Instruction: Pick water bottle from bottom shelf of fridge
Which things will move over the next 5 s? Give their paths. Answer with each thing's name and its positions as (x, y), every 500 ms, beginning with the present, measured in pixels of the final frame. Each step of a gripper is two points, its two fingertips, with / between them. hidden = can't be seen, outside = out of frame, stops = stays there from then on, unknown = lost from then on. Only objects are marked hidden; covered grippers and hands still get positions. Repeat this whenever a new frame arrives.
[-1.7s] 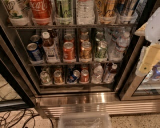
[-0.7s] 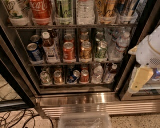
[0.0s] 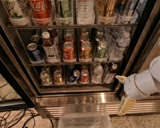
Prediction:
robot gripper: (120, 115)/(116, 77) (118, 115)/(116, 77) (115, 115)/(114, 79) (110, 114)/(113, 81) (108, 113)/(112, 82) (101, 109)/(112, 81) (96, 104)/(113, 81) (92, 99)/(114, 81) (88, 95)/(113, 80) (87, 93)/(112, 80) (86, 92)/(111, 79)

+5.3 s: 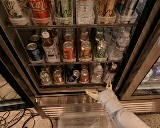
robot gripper: (86, 91)/(110, 79) (88, 86)/(105, 78) (89, 83)/(104, 77) (89, 82)/(105, 76) (90, 80)/(106, 75) (90, 79)/(105, 74) (90, 78)/(105, 73) (90, 76)/(104, 72) (90, 74)/(104, 72) stops

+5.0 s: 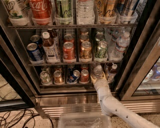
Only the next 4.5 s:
clear water bottle: (97, 74) (98, 74) (98, 75) (99, 78) (100, 81) (101, 83) (106, 84) (108, 82) (104, 86) (102, 88)
robot gripper: (91, 74)/(104, 72) (92, 74)/(104, 72) (92, 74)/(104, 73) (93, 78)/(105, 76) (93, 82)/(106, 79) (94, 85)/(107, 81) (99, 86)/(111, 81) (102, 87)/(114, 78) (98, 92)/(109, 80) (96, 96)/(106, 81)

